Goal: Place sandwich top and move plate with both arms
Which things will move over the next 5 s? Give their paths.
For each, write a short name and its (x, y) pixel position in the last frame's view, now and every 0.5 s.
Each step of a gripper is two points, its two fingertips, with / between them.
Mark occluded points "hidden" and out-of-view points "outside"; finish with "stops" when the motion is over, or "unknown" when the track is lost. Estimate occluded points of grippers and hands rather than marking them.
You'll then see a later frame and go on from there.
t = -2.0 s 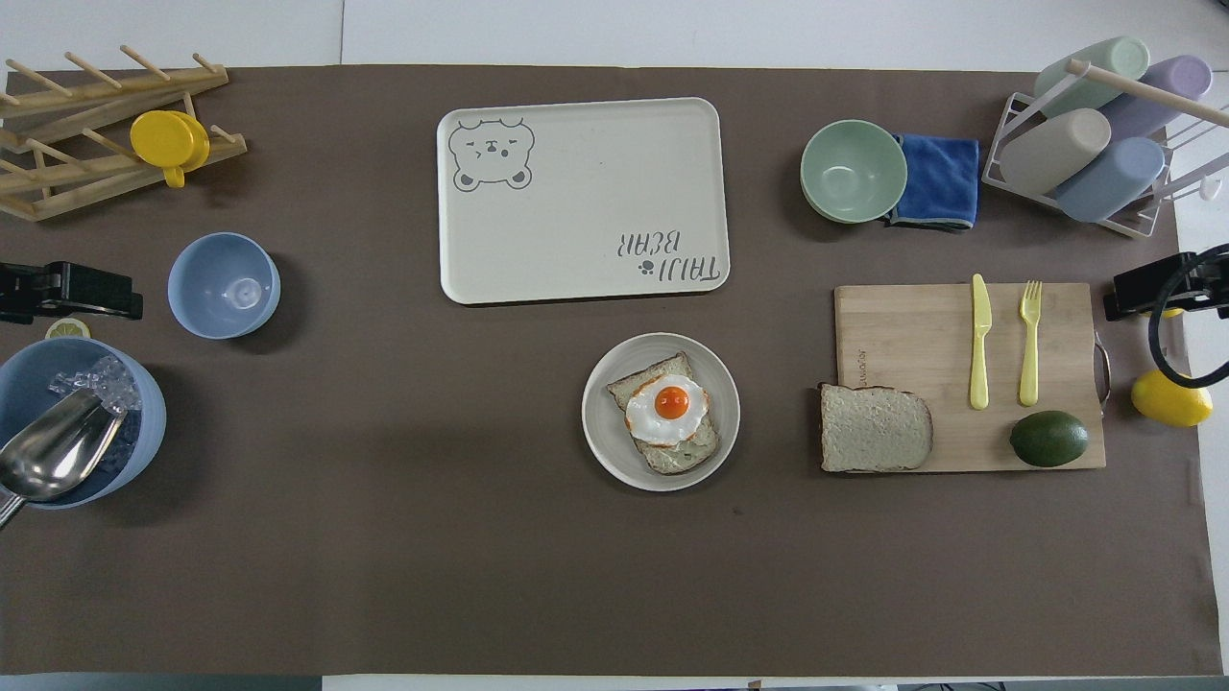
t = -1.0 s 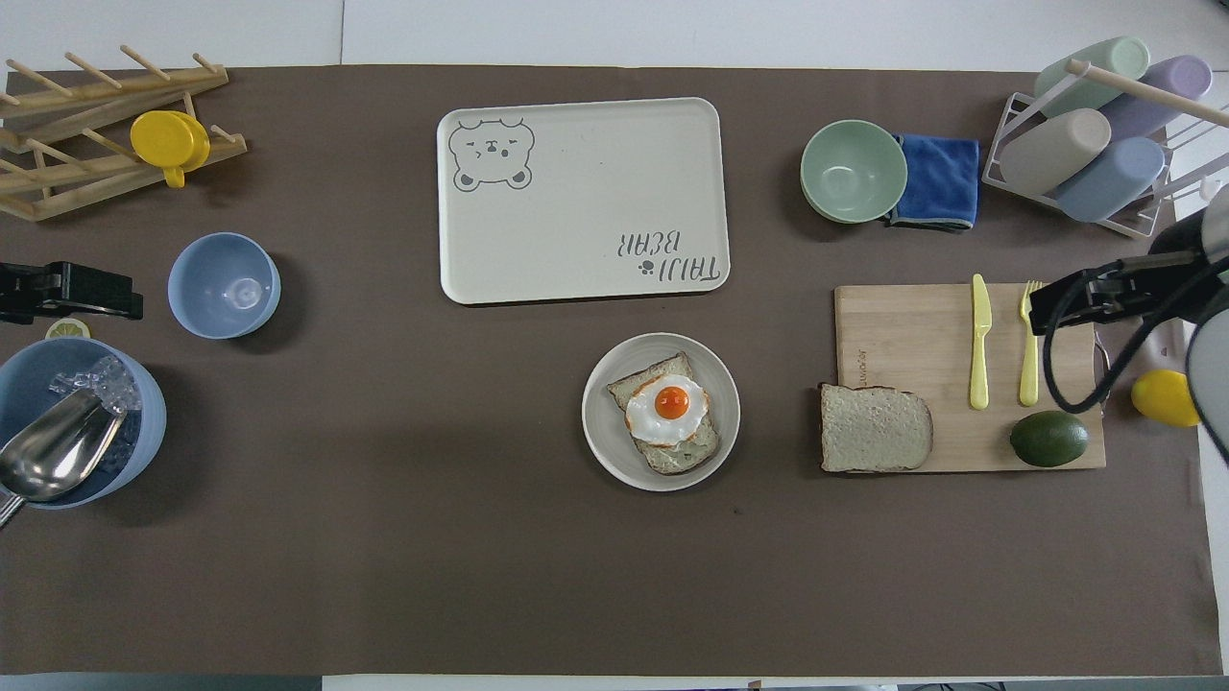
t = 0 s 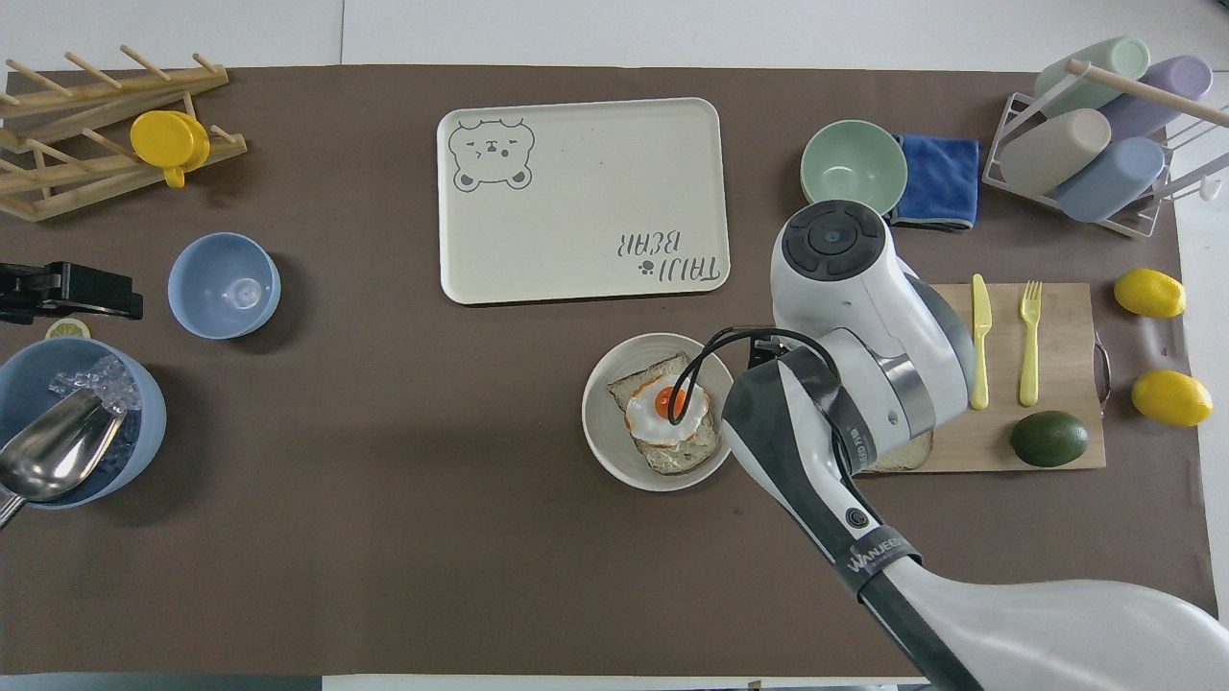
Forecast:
plain bread slice: (876, 428) (876, 428) hidden (876, 428) (876, 428) (876, 428) (876, 428) (829, 420) (712, 404) (680, 398) (674, 399)
robot's right gripper: (855, 373)/(779, 370) (863, 405)/(789, 401) (850, 420)/(791, 418) (835, 433)/(779, 436) (855, 429)/(799, 434) (863, 428)/(809, 436) (859, 436)/(843, 438) (849, 423)/(839, 425) (734, 413)/(726, 415) (691, 404)/(684, 405) (670, 404)/(662, 405)

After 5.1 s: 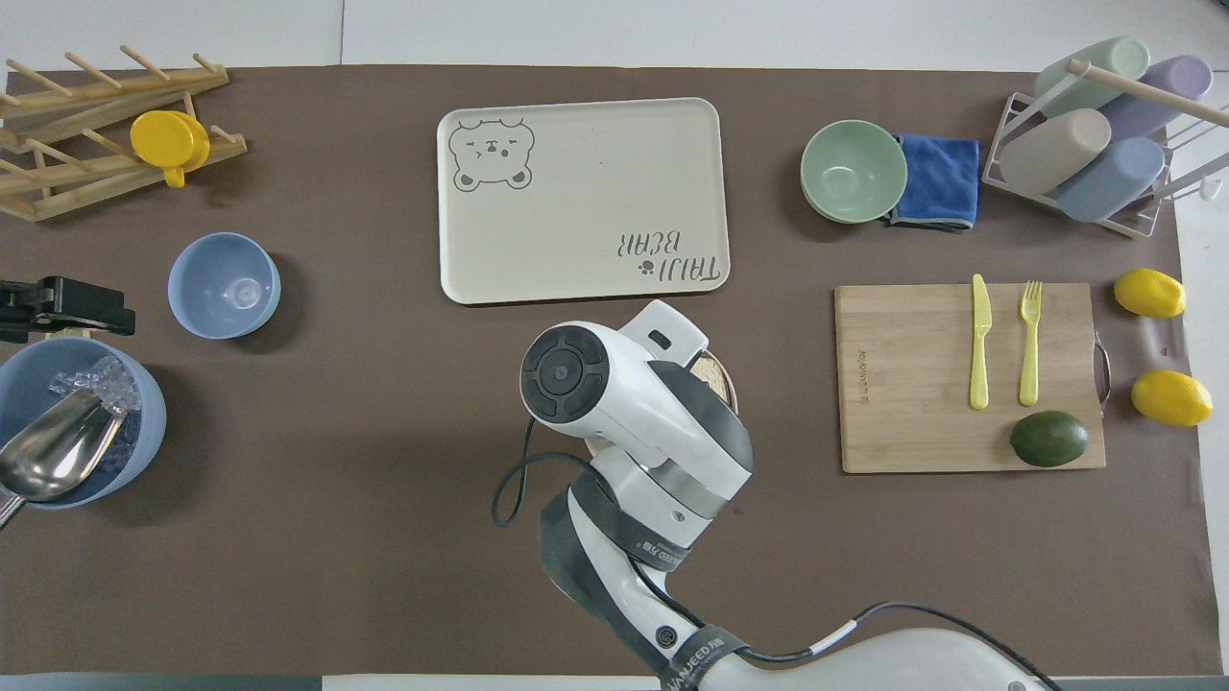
robot's left gripper: (120, 320)/(19, 329) (124, 331)/(24, 340) (137, 339)/(41, 348) (248, 334)/(161, 347) (404, 341)/(329, 350) (529, 353)/(459, 360) (581, 381)/(515, 388) (594, 392)/(532, 400) (594, 400)/(550, 407) (602, 403)/(568, 409) (590, 404)/(585, 405)
robot's right gripper: (670, 403)/(663, 404) (691, 399)/(633, 404) (716, 377)/(637, 370) (915, 344)/(826, 329) (1084, 368)/(984, 351) (1120, 369)/(1022, 353) (1117, 360)/(1020, 347) (1133, 358)/(1035, 342) (1204, 347)/(1101, 335) stops

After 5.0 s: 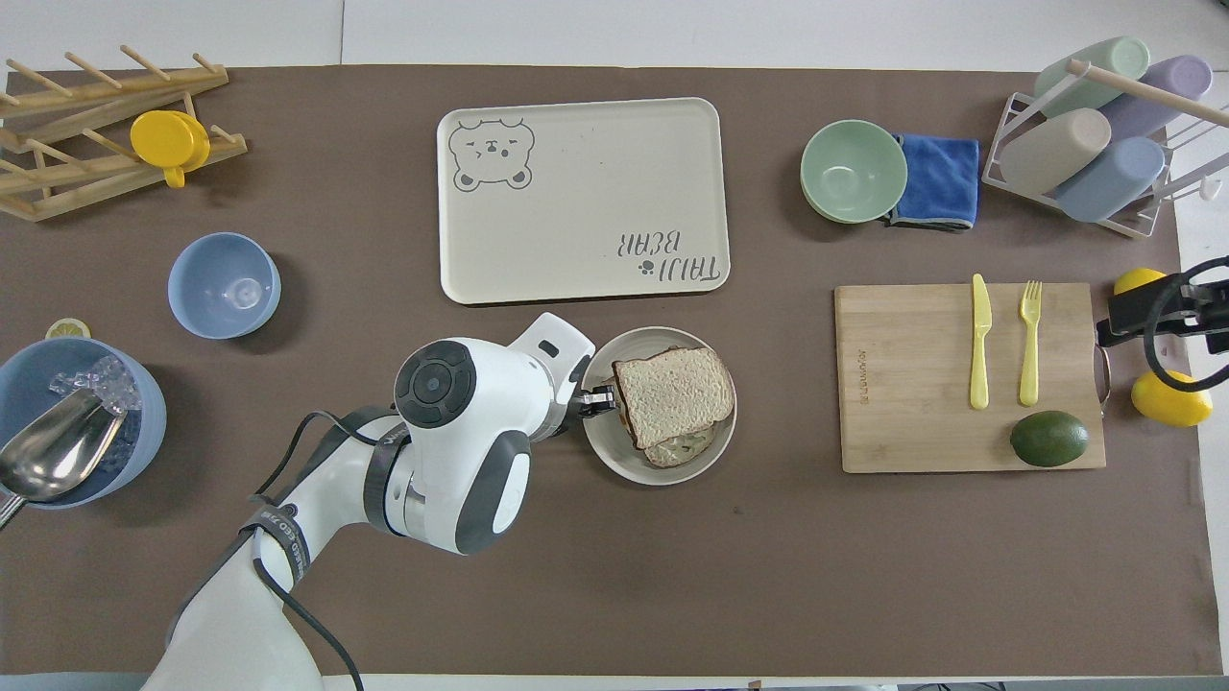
plain bread slice: (674, 393) (674, 390) (661, 358) (635, 286) (602, 203) (596, 183) (602, 197) stops
round white plate: (659, 405) (657, 401) (646, 371) (623, 306) (595, 226) (589, 205) (593, 217) stops
bread slice with fried egg: (663, 407) (663, 403) (651, 373) (627, 305) (600, 225) (595, 203) (599, 215) stops
robot's left gripper: (590, 404)/(585, 405) (591, 403)/(587, 404) (578, 380)/(575, 381) (556, 329)/(553, 330) (521, 246)/(518, 248) (520, 228)/(517, 230) (530, 237)/(527, 239) (531, 238)/(524, 241) (533, 227)/(482, 247) (408, 194)/(347, 222) (249, 252)/(160, 267)

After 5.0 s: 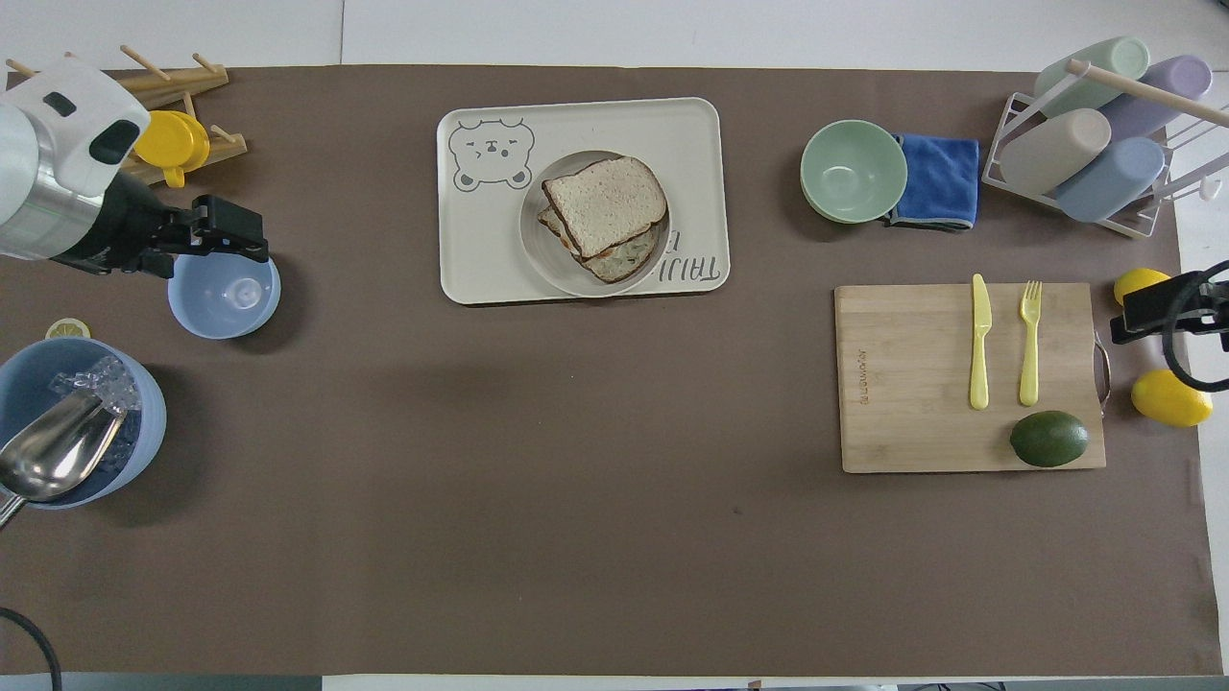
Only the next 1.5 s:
robot's left gripper: (252, 250)/(164, 266) (162, 320)/(58, 325) (162, 317)/(62, 319) (160, 312)/(60, 314)

